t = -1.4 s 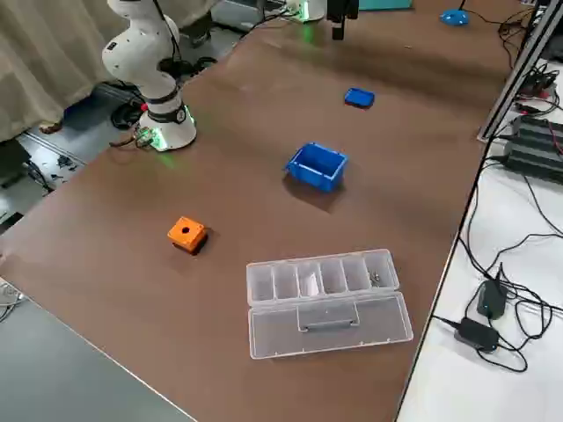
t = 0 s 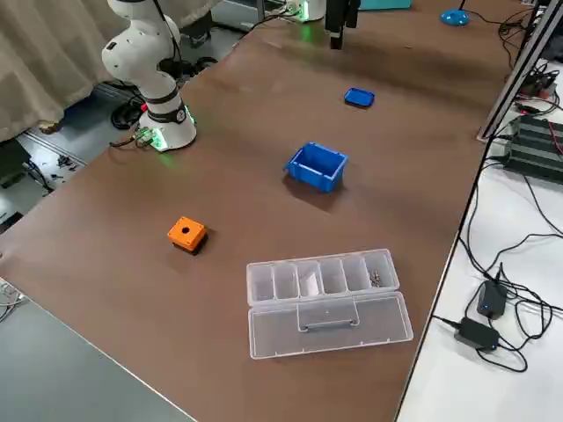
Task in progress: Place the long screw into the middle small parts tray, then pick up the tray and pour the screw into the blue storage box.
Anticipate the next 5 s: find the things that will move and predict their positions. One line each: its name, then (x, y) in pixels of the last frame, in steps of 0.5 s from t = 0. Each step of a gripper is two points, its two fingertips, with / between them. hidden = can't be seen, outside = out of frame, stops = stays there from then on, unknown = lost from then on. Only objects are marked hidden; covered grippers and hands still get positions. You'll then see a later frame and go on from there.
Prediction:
left gripper: (335, 49)/(337, 43) (335, 50)/(337, 44) (334, 51)/(336, 45) (335, 52)/(337, 46) (336, 55)/(337, 49) (336, 57)/(338, 51) (335, 58)/(337, 52) (335, 71)/(337, 64) (333, 73)/(335, 66) (331, 72)/(333, 65) (328, 72)/(330, 65)
right gripper: outside outside (416, 32)/(418, 30) (414, 35)/(415, 33) (410, 41)/(411, 39) (407, 46)/(409, 44) stops

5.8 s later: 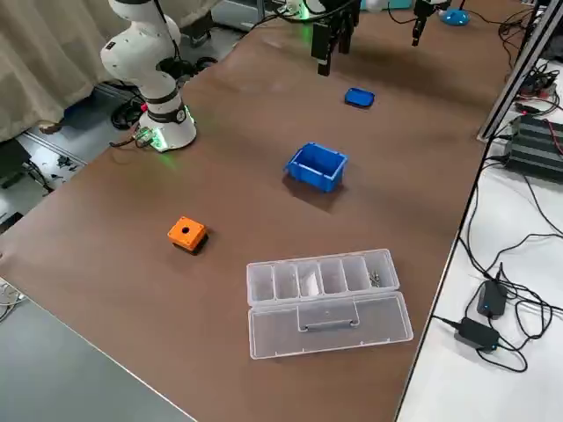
long screw: (414, 46) (403, 57) (391, 69) (382, 78) (374, 85) (367, 91) (363, 96) stops
left gripper: (323, 76)/(325, 69) (317, 76)/(320, 69) (312, 76)/(314, 69) (310, 76)/(313, 69) (312, 76)/(314, 69) (313, 76)/(315, 69) (325, 75)/(328, 68) (347, 79)/(349, 73) (365, 90)/(368, 84) (366, 98)/(369, 91) (367, 105)/(369, 98)
right gripper: (413, 47)/(415, 46) (402, 58)/(403, 57) (390, 70)/(392, 68) (381, 79)/(383, 77) (374, 85)/(376, 83) (366, 91)/(369, 90) (378, 76)/(380, 75) (392, 59)/(395, 57) outside outside outside

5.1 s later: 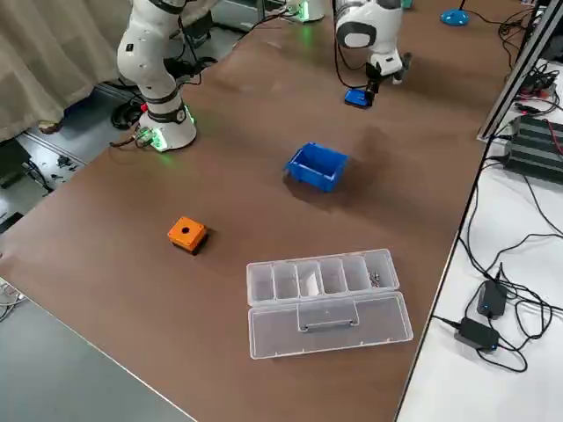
long screw: (362, 98) (362, 98) (362, 98) (362, 98) (362, 98) (362, 98) (362, 98) (362, 98) (364, 96) (367, 94) (372, 93)
small blue parts tray: (359, 98) (359, 98) (359, 98) (359, 98) (359, 98) (359, 98) (359, 97) (360, 97) (362, 95) (365, 93) (369, 92)
left gripper: (367, 106)/(369, 99) (361, 105)/(364, 99) (355, 104)/(358, 98) (351, 104)/(355, 98) (353, 105)/(356, 99) (353, 105)/(357, 99) (352, 104)/(356, 99) (351, 103)/(354, 99) (353, 101)/(356, 98) (356, 99)/(359, 95) (360, 98)/(363, 94)

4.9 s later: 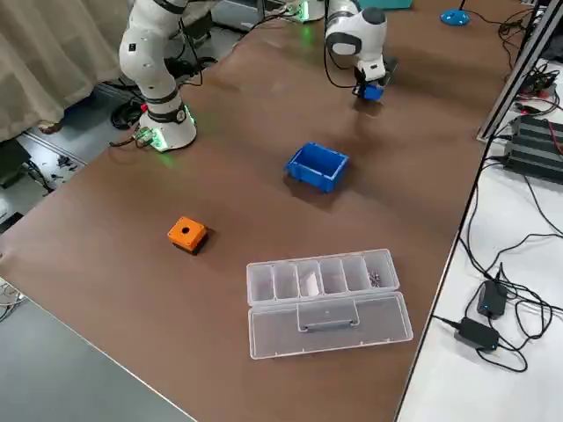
long screw: (370, 92) (379, 97) (388, 101) (378, 119) (361, 130) (341, 139) hidden hidden hidden hidden hidden
small blue parts tray: (368, 91) (377, 96) (385, 100) (375, 118) (358, 128) (338, 137) (327, 142) (317, 147) stops
left gripper: (359, 97)/(362, 93) (366, 102)/(369, 98) (374, 106)/(376, 103) (364, 124)/(366, 120) (346, 135)/(349, 130) (328, 144)/(330, 140) (318, 149)/(321, 144) (312, 152)/(315, 148) stops

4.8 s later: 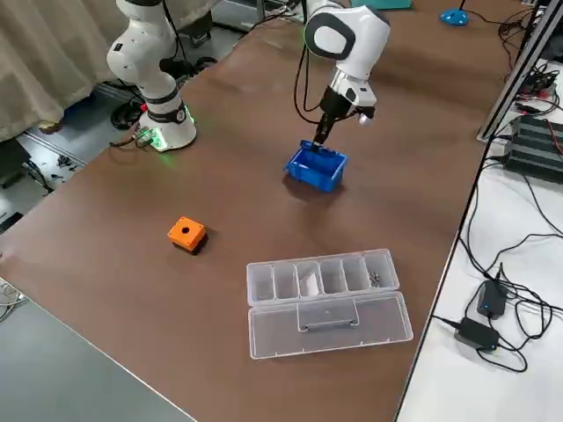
small blue parts tray: (318, 149) (317, 151) (315, 152) (314, 153) (314, 152) (313, 151) (312, 150) (312, 149) (311, 149) (316, 147) (332, 127)
left gripper: (314, 151)/(316, 147) (313, 152)/(315, 148) (313, 151)/(315, 147) (312, 151)/(314, 146) (311, 149)/(313, 145) (309, 147)/(311, 143) (307, 145)/(310, 142) (307, 143)/(310, 140) (307, 142)/(310, 139) (312, 139)/(315, 137) (327, 122)/(330, 119)

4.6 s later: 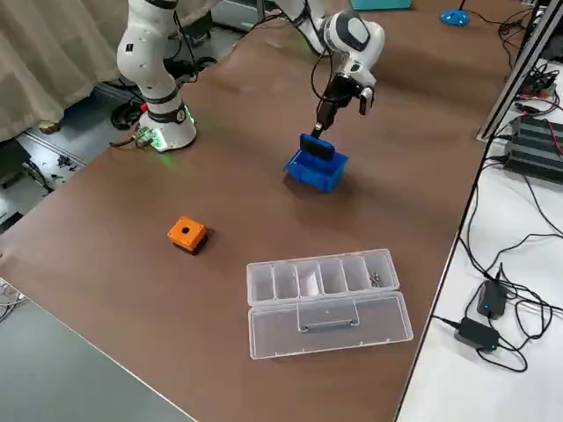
small blue parts tray: (317, 147) (336, 123) (354, 98) (370, 80) (371, 87) (372, 93) (373, 97) stops
left gripper: (313, 139)/(316, 136) (330, 118)/(333, 115) (348, 97)/(350, 94) (362, 82)/(364, 79) (362, 89)/(365, 85) (363, 95)/(366, 91) (363, 99)/(366, 95) (362, 101)/(366, 95) (361, 101)/(366, 94) (365, 92)/(369, 85) (368, 84)/(370, 77)

